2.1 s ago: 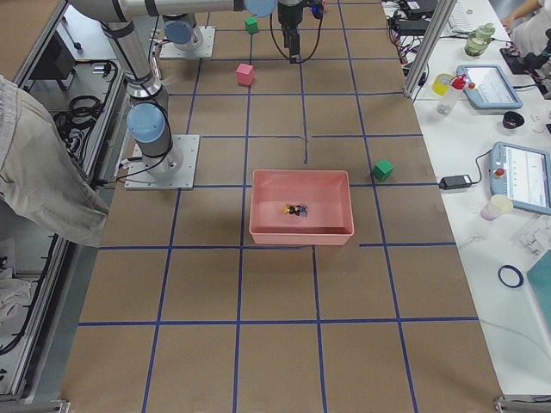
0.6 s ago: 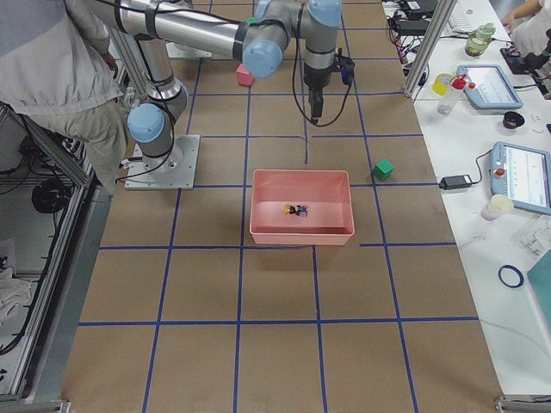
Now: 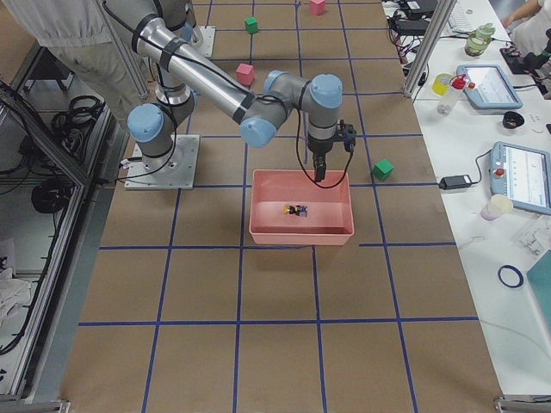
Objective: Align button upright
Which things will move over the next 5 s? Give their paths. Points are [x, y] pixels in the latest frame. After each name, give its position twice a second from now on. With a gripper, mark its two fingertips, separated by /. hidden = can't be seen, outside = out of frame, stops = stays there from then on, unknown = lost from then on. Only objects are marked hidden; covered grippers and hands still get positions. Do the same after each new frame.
yellow-capped push button: [296, 210] [296, 210] [296, 210] [296, 210] [296, 210] [295, 209] [301, 201] [312, 184] [311, 142] [309, 100] [304, 81]
robot's right gripper: [316, 164]/[317, 185] [307, 185]/[308, 207] [303, 194]/[304, 214] [300, 195]/[301, 216] [298, 196]/[299, 217] [296, 201]/[297, 215] [302, 204]/[303, 211] [315, 183]/[316, 190] [320, 132]/[322, 139] [312, 86]/[313, 92] [301, 64]/[301, 70]

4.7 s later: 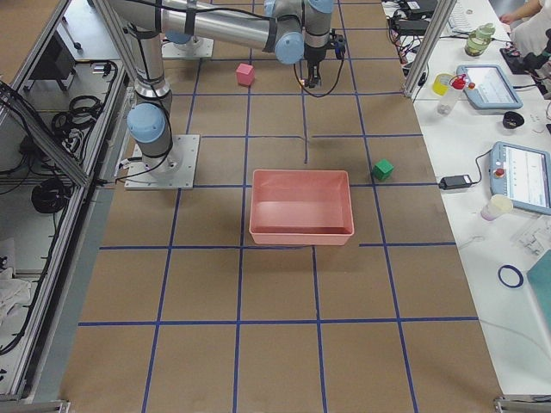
yellow-capped push button: [308, 83] [302, 81] [295, 79] [292, 82] [290, 87] stops
robot's left gripper: outside outside outside outside outside outside outside outside [299, 5]/[299, 16] [291, 39]/[292, 49] [286, 60]/[286, 71]
robot's right gripper: [307, 72]/[308, 78] [299, 64]/[300, 70] [297, 75]/[297, 81] [291, 84]/[292, 89] [289, 86]/[290, 92] [290, 73]/[294, 87] [287, 58]/[292, 74] [291, 45]/[298, 61] [296, 44]/[303, 61] [295, 47]/[301, 64] [294, 48]/[301, 65]

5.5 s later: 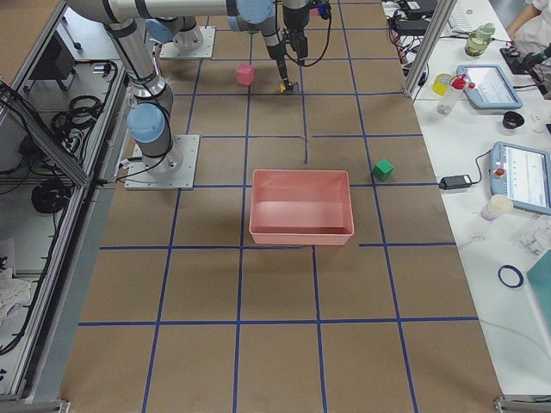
yellow-capped push button: [289, 88] [289, 88] [289, 87] [292, 82] [295, 77] [290, 79] [284, 82] stops
robot's left gripper: [285, 74]/[287, 85] [286, 82]/[288, 92] [286, 90]/[287, 93] [289, 85]/[292, 88] [290, 79]/[296, 79] [281, 81]/[288, 80] [277, 85]/[284, 85] [275, 87]/[282, 88] [271, 87]/[284, 90] [279, 78]/[297, 80] [297, 55]/[313, 58]

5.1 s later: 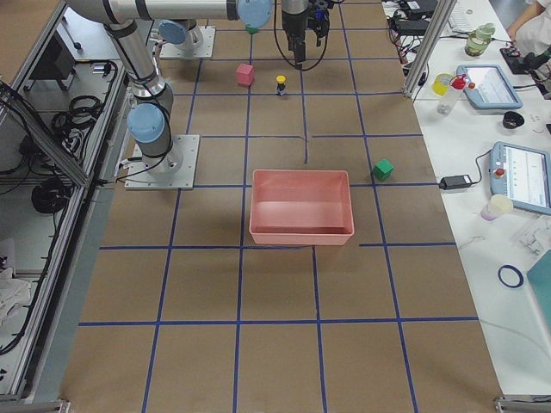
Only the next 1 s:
robot's left gripper: [302, 45]/[317, 49] [310, 12]/[316, 21] outside/[309, 7]

